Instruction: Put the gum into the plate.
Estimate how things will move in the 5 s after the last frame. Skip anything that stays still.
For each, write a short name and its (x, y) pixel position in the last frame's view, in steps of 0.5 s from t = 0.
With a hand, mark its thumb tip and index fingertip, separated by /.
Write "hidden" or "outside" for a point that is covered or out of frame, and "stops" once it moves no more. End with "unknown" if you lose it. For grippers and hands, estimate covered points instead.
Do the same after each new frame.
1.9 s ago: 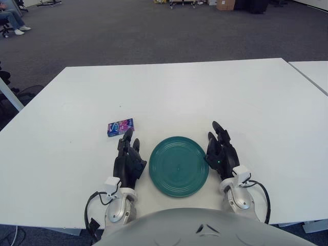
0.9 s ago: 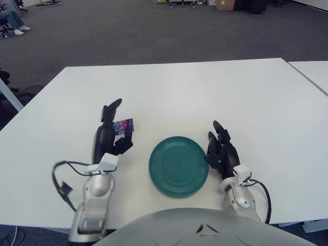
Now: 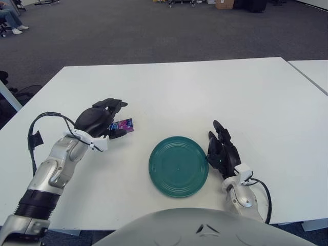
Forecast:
blue and pink gum pack: (121, 127) (121, 127) (121, 127) (121, 127) (121, 127) (121, 125) (121, 122) (117, 122) (101, 134) (105, 118) (109, 103)
left robot hand: (126, 132)/(128, 104) (125, 136)/(126, 111) (125, 133)/(126, 109) (125, 134)/(125, 112) (124, 135)/(125, 114) (123, 132)/(126, 114) (121, 130)/(125, 114) (113, 130)/(121, 117) (97, 140)/(109, 127) (99, 125)/(112, 109) (101, 110)/(116, 92)
right robot hand: (210, 132)/(215, 120) (211, 132)/(216, 120) (212, 132)/(216, 120) (212, 132)/(217, 120) (213, 132)/(217, 121) (214, 132)/(219, 121) (216, 133)/(221, 122) stops

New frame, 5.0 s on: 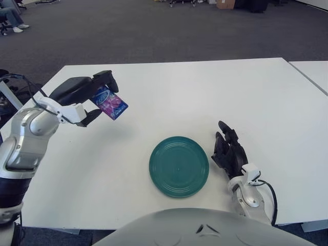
blue and pink gum pack: (109, 103) (120, 100) (157, 113) (174, 133) (181, 148) (179, 157) (176, 167) (175, 173) stops
left robot hand: (101, 110)/(116, 92) (113, 107)/(128, 89) (148, 118)/(166, 102) (164, 137)/(183, 124) (170, 147)/(191, 139) (168, 157)/(189, 147) (165, 166)/(188, 156) (166, 171)/(189, 154) (170, 170)/(197, 135) (170, 159)/(185, 119) (166, 139)/(161, 105)
right robot hand: (217, 132)/(220, 121) (217, 132)/(219, 121) (215, 132)/(218, 121) (215, 132)/(217, 121) (214, 132)/(217, 121) (214, 132)/(218, 121) (215, 132)/(219, 121) (214, 132)/(219, 122) (214, 133)/(218, 122) (212, 133)/(217, 122) (210, 133)/(215, 122)

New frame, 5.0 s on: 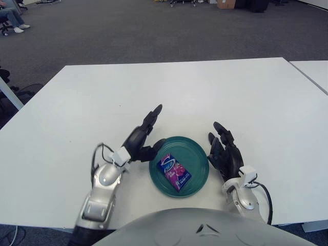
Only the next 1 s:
left robot hand: (166, 139)/(161, 105) (159, 141)/(155, 117) (152, 142)/(149, 129)
right robot hand: (210, 133)/(215, 122) (208, 133)/(211, 122) (205, 134)/(207, 123)

